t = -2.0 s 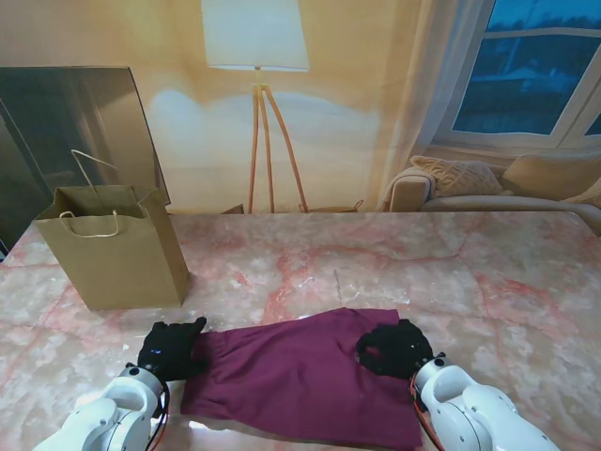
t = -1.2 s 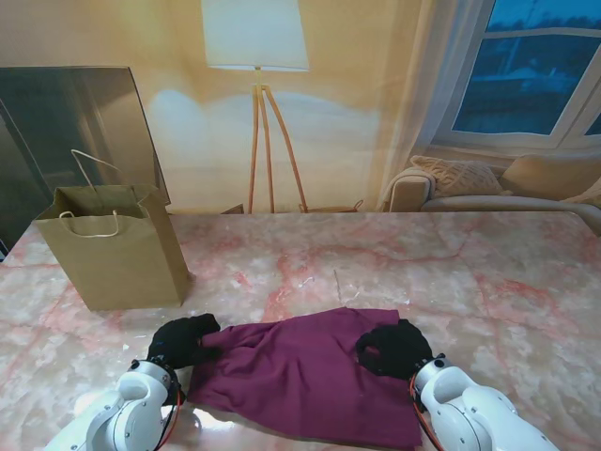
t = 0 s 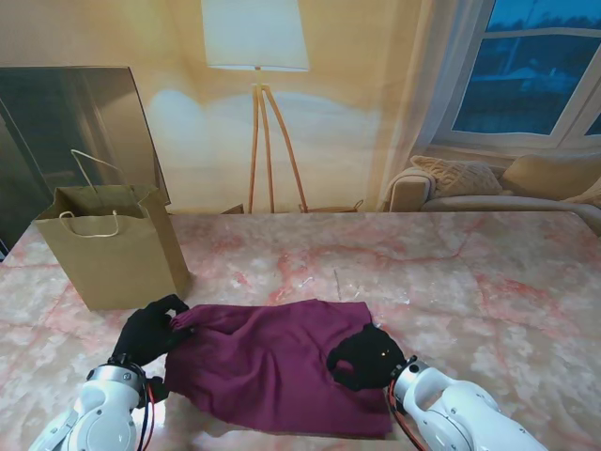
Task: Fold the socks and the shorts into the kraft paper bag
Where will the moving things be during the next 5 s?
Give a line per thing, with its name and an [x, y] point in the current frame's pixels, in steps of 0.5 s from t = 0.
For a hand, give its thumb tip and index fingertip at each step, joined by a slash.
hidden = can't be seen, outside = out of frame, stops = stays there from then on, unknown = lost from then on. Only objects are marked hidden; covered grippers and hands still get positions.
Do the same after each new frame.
purple shorts: [280, 367] [296, 365] [314, 365] [322, 367] [326, 371] [328, 372] [334, 372] stops
left robot hand: [193, 332]/[187, 311] [222, 329]/[213, 309] [265, 320]/[254, 302] [293, 331]/[280, 311] [306, 332]/[292, 312] [316, 334]/[302, 314] [345, 324]/[330, 315] [339, 316]/[329, 320] [312, 310]/[307, 300] [305, 319]/[299, 282] [316, 327]/[308, 288]
right robot hand: [334, 376]/[330, 365] [331, 373]/[325, 362] [329, 372]/[323, 361] [331, 375]/[327, 364] [342, 384]/[340, 371] [356, 381]/[355, 368] [366, 378]/[368, 364] [388, 355]/[389, 342] [380, 343]/[375, 324] [352, 350]/[344, 306] [347, 347]/[338, 292]

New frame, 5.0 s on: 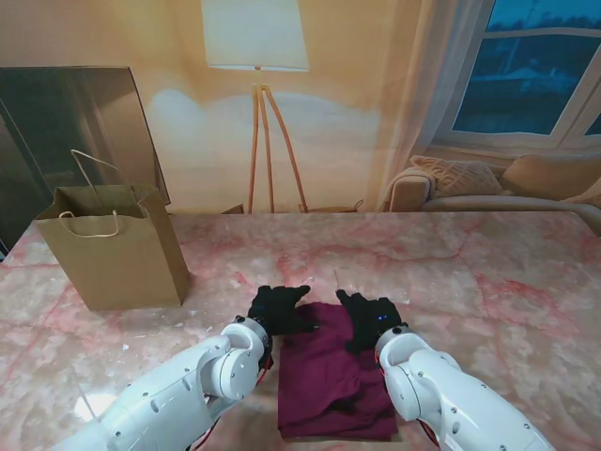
purple shorts: [336, 372] [333, 374] [309, 370] [283, 361] [275, 346] [268, 343] [265, 355] [266, 361] [270, 367] stops
left robot hand: [316, 327]/[308, 288] [313, 332]/[309, 306] [285, 330]/[288, 306] [263, 321]/[268, 297] [259, 306]/[263, 284] [253, 317]/[259, 295] [246, 350]/[256, 330] [252, 378]/[255, 355] [259, 377]/[250, 346] [256, 367]/[245, 322] [258, 371]/[244, 324]
right robot hand: [347, 347]/[338, 292] [336, 343]/[328, 311] [319, 338]/[311, 314] [306, 328]/[298, 307] [306, 311]/[297, 290] [308, 323]/[296, 305] [310, 357]/[295, 341] [309, 389]/[296, 372] [315, 407]/[307, 386] [324, 408]/[319, 384] [326, 398]/[323, 373]

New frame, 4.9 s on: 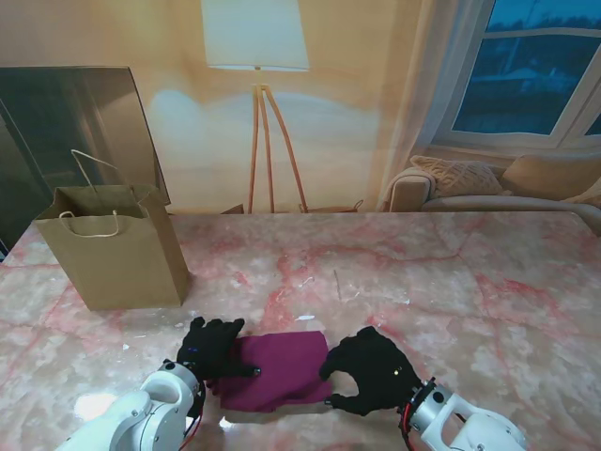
purple shorts: [271, 370] [270, 371] [265, 367] [251, 331] [230, 277] [176, 221] [128, 180] [92, 158] [88, 165] [95, 177] [102, 188]
left robot hand: [259, 371]/[242, 321] [253, 373]/[251, 338] [252, 365]/[251, 340] [235, 329]/[237, 307] [205, 269]/[205, 248] [147, 208]/[148, 187] [102, 163]/[94, 141] [68, 140]/[54, 117] [61, 151]/[52, 127] [66, 168]/[63, 144] [71, 186]/[74, 161]
right robot hand: [327, 401]/[323, 375] [325, 381]/[326, 363] [331, 373]/[333, 356] [332, 370]/[335, 354] [332, 362]/[335, 348] [332, 357]/[335, 344] stops

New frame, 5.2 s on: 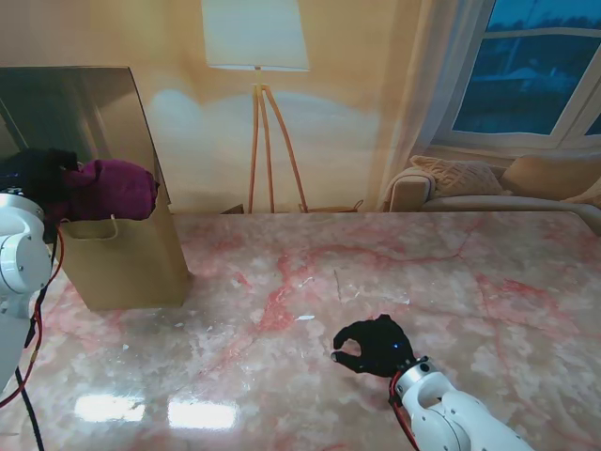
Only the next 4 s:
purple shorts: [104, 193] [101, 205] [101, 215] [103, 228] [105, 239] stops
left robot hand: [72, 193]/[78, 167] [80, 205]/[89, 182] [92, 215]/[96, 191] [102, 218]/[98, 190] [109, 205]/[97, 173] [137, 211]/[120, 173] [190, 256]/[173, 203] [218, 295]/[203, 244] [242, 329]/[228, 282]
right robot hand: [332, 356]/[336, 346] [330, 355]/[335, 346] [331, 354]/[335, 345] [331, 353]/[335, 343] [331, 351]/[335, 340] [335, 347]/[339, 334] [343, 342]/[346, 325] [351, 338]/[353, 314] [357, 334]/[356, 301]

